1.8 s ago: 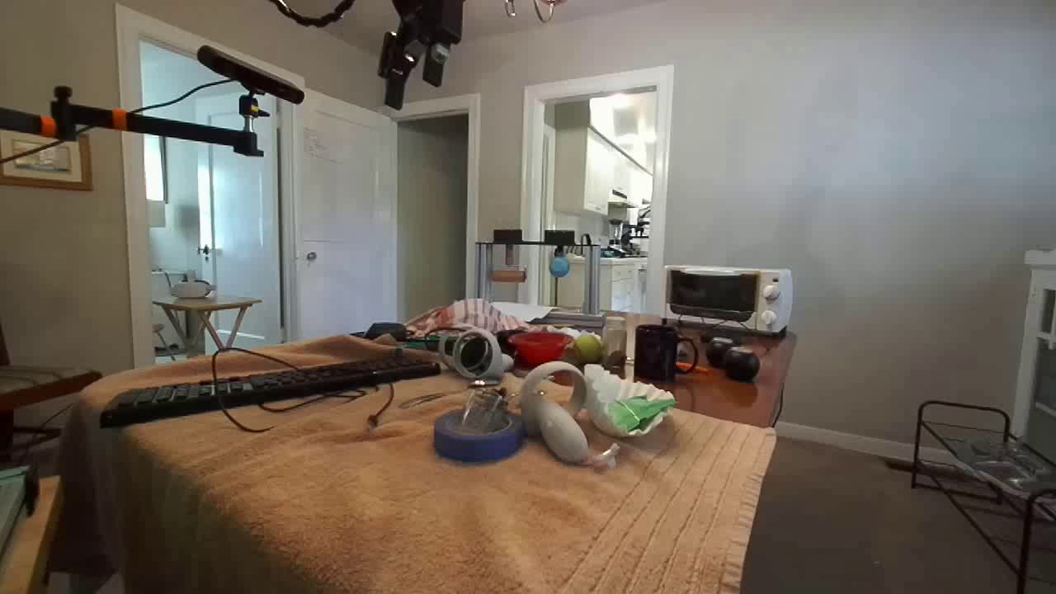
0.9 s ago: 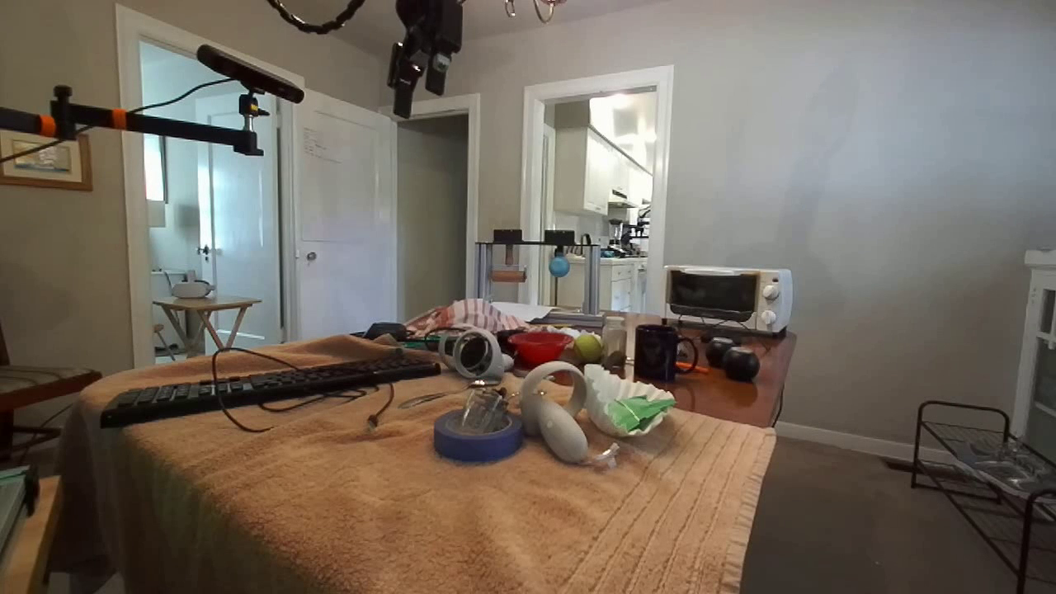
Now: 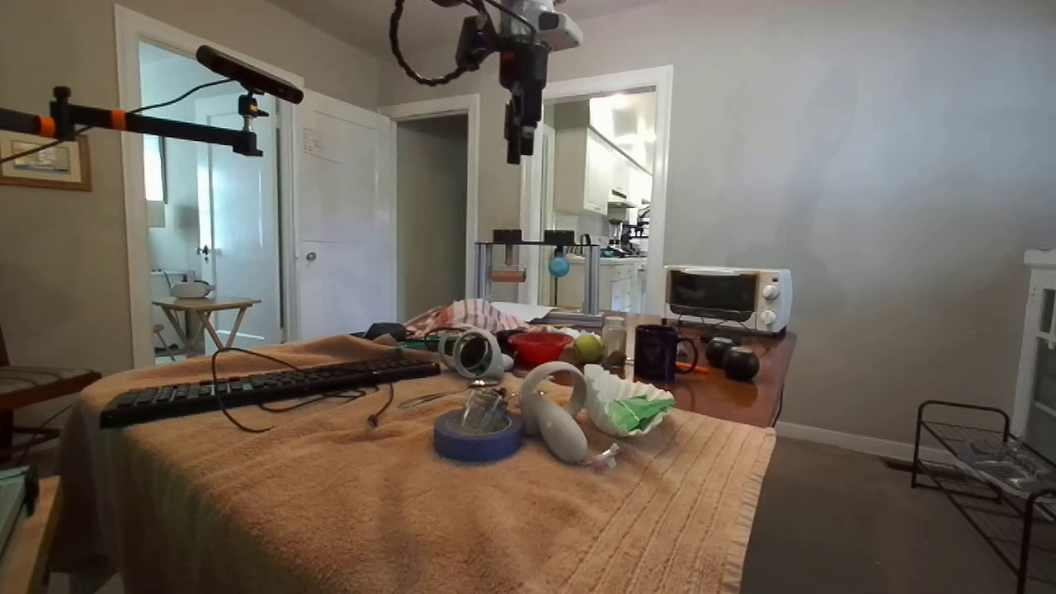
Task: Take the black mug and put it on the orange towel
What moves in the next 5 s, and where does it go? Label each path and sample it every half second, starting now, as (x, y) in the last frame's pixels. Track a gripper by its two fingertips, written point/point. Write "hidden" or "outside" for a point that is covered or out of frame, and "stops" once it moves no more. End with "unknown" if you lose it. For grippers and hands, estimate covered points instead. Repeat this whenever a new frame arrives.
gripper: (527, 155)/(516, 164) (576, 183)/(567, 182) (586, 202)/(579, 198) (599, 249)/(594, 241) (626, 276)/(623, 265) (633, 301)/(638, 290) (632, 308)/(639, 297) (635, 331)/(645, 318) (634, 339)/(645, 325) (638, 344)/(649, 329) (641, 346)/(650, 333)

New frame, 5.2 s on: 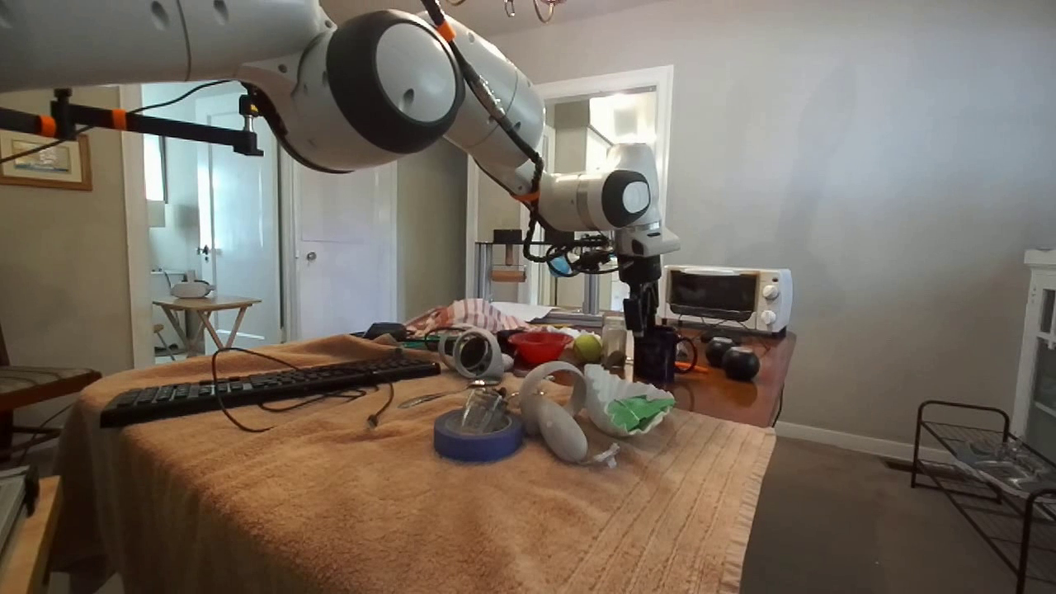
black mug: (660, 353) (660, 353) (659, 355) (659, 357) (661, 361) (660, 365) (655, 370) (655, 371) (655, 368) (653, 352) (654, 316)
gripper: (641, 347)/(650, 333) (639, 345)/(650, 329) (639, 354)/(650, 339) (651, 350)/(659, 340) (649, 357)/(657, 349) (643, 359)/(651, 356) (639, 363)/(645, 363) (638, 365)/(644, 364) (643, 364)/(645, 363) (646, 358)/(647, 357) (653, 310)/(653, 309)

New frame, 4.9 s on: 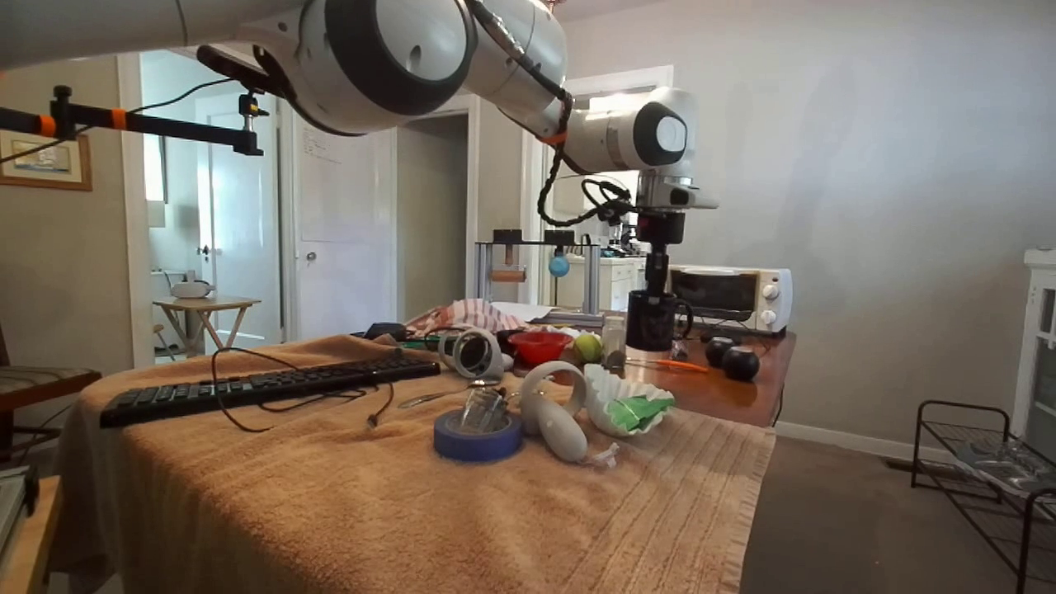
black mug: (653, 320) (655, 294) (651, 297) (644, 295) (626, 300) (593, 302) (531, 310) (483, 316) (463, 322) (450, 326) (429, 346)
gripper: (651, 318)/(651, 317) (659, 289)/(658, 288) (659, 293)/(657, 293) (661, 290)/(658, 289) (646, 294)/(642, 293) (616, 296)/(612, 295) (554, 303)/(549, 302) (497, 304)/(490, 303) (496, 310)/(490, 310) (483, 313)/(476, 313) (462, 334)/(456, 334)

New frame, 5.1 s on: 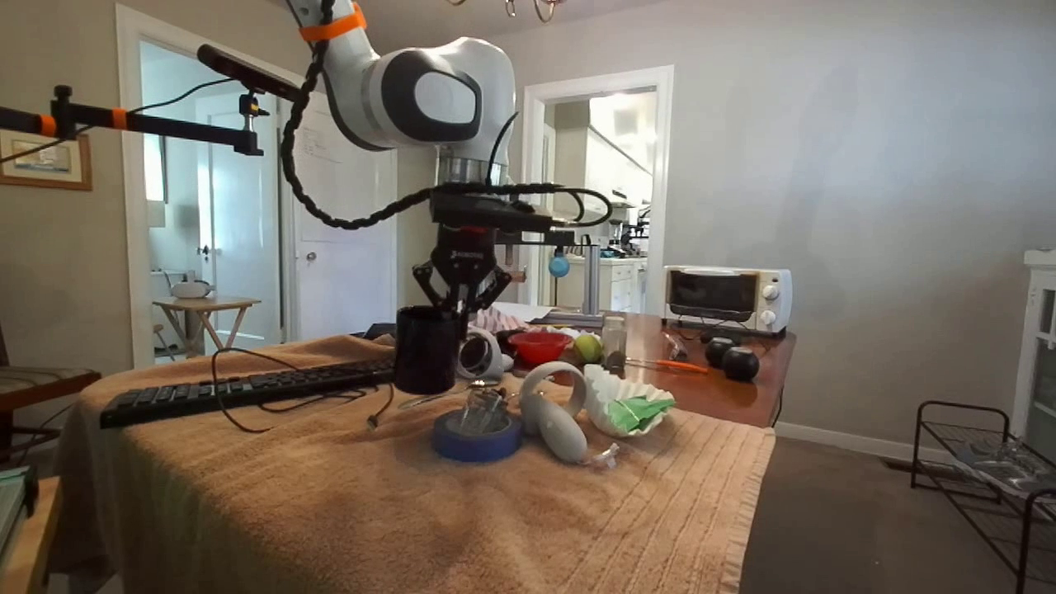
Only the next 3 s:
black mug: (426, 350) (418, 367) (422, 382) stops
gripper: (460, 338)/(453, 338) (450, 353)/(443, 354) (452, 364)/(446, 366) (473, 357)/(442, 366) (482, 292)/(414, 299) (444, 207)/(381, 208) (428, 164)/(380, 165)

